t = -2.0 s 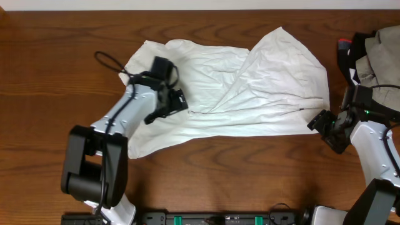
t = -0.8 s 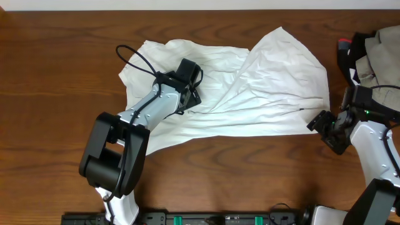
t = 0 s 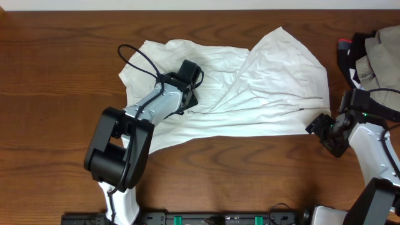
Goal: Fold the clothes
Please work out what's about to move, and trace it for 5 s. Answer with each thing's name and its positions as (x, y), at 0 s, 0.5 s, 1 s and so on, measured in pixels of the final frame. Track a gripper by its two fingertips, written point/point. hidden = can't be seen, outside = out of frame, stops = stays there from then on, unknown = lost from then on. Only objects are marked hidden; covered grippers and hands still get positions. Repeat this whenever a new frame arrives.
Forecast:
robot's left gripper: (163, 109)/(184, 101) (167, 108)/(181, 103) (168, 109)/(179, 104) (172, 107)/(174, 107) stops
robot's right gripper: (310, 129)/(327, 145) (310, 130)/(327, 146) (311, 130)/(328, 146) (310, 131)/(329, 148) (316, 128)/(335, 149) (319, 109)/(333, 130) (320, 116)/(327, 125) (318, 118)/(329, 134) (319, 126)/(331, 144) (321, 119)/(333, 138) (324, 126)/(328, 132)

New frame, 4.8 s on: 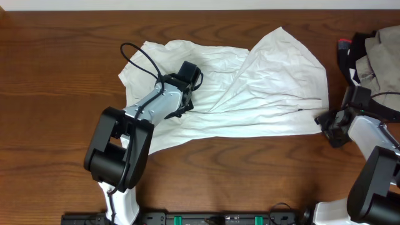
robot's left gripper: (172, 109)/(172, 109) (171, 108)/(171, 108) (169, 101)/(169, 100) (165, 101)/(166, 100) (161, 87)/(162, 86) (163, 78)/(164, 78) (161, 78)/(169, 75) (148, 88)/(176, 82) (145, 111)/(173, 107) (144, 122)/(173, 119) (141, 129)/(170, 125)
robot's right gripper: (322, 123)/(330, 136) (325, 130)/(325, 130) (329, 130)/(329, 130) (333, 125)/(333, 125) (336, 111)/(336, 111) (332, 105)/(332, 105) (329, 109)/(329, 109) (323, 97)/(340, 121) (311, 98)/(332, 119) (307, 104)/(329, 122) (299, 107)/(314, 116)

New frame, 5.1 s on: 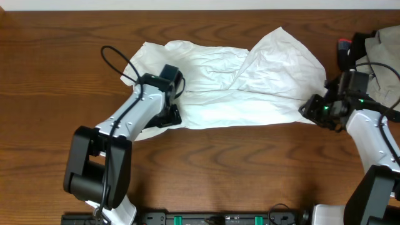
robot's left gripper: (140, 129)/(167, 123) (145, 135)/(164, 130) (136, 135)/(154, 130) (133, 133)/(152, 129) (126, 133)/(144, 128) (118, 132)/(136, 126) (113, 131)/(132, 126) stops
robot's right gripper: (300, 109)/(305, 112) (284, 103)/(284, 103) (281, 104)/(281, 104) (282, 107)/(282, 107) (294, 108)/(294, 108) (306, 110)/(307, 111) (306, 110)/(306, 110) (292, 119)/(294, 119) (311, 111)/(313, 112) (326, 106)/(326, 106) (313, 115)/(315, 116)

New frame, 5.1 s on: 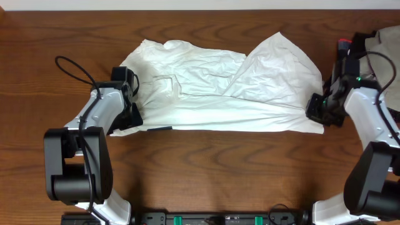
white T-shirt: (221, 89) (221, 89) (221, 89) (221, 89) (221, 88) (229, 89) (231, 89) (231, 89) (231, 90) (230, 90) (219, 92)
robot's left gripper: (113, 130)/(132, 125) (113, 130)/(132, 125) (113, 130)/(132, 125) (113, 130)/(132, 125) (113, 130)/(132, 125) (109, 131)/(128, 126) (99, 127)/(118, 120) (136, 104)/(155, 97) (158, 107)/(176, 103) (156, 107)/(173, 102) (128, 109)/(145, 102)
robot's right gripper: (310, 117)/(313, 118) (293, 119)/(296, 120) (296, 124)/(300, 125) (300, 126)/(303, 128) (302, 119)/(305, 121) (317, 123)/(320, 126) (325, 117)/(329, 120) (294, 97)/(303, 101) (272, 91)/(279, 93) (258, 99)/(264, 101) (258, 103)/(265, 105)

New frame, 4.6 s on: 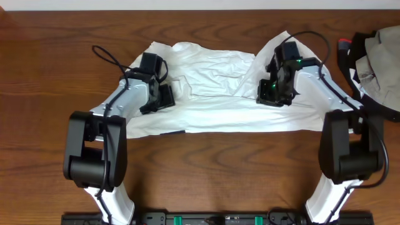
white T-shirt: (230, 90) (217, 92) (203, 94) (190, 96) (190, 96) (190, 96) (193, 95) (211, 96) stops
robot's left gripper: (151, 107)/(169, 102) (125, 110)/(142, 103) (109, 116)/(125, 106) (97, 123)/(112, 111) (97, 122)/(112, 111) (97, 122)/(112, 111) (97, 122)/(112, 110) (97, 122)/(112, 111) (95, 88)/(110, 75) (146, 59)/(159, 46) (155, 51)/(166, 37)
robot's right gripper: (258, 102)/(264, 103) (258, 103)/(266, 105) (261, 106)/(270, 109) (269, 108)/(274, 109) (246, 108)/(250, 107) (243, 120)/(248, 120) (256, 113)/(261, 113) (275, 109)/(281, 110) (269, 101)/(296, 104) (266, 41)/(296, 44) (260, 13)/(287, 17)

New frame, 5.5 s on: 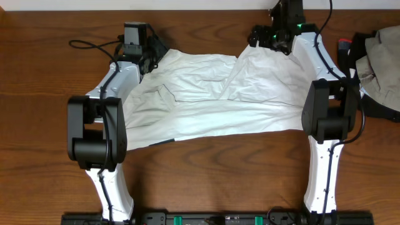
robot's left gripper: (154, 56)/(165, 43) (156, 56)/(167, 43) (154, 61)/(165, 48) (153, 62)/(164, 49) (154, 62)/(163, 52) (154, 62)/(163, 52) (158, 57)/(159, 57) (160, 56)/(161, 56) (157, 52)/(157, 51) (149, 71)/(150, 70) (135, 80)/(135, 80)
robot's right gripper: (249, 38)/(273, 42) (251, 28)/(275, 30) (250, 35)/(273, 38) (250, 36)/(272, 38) (260, 38)/(272, 39) (267, 39)/(273, 40) (269, 39)/(269, 39) (270, 40)/(270, 40) (274, 39)/(274, 39) (279, 49)/(279, 49) (290, 60)/(290, 60)

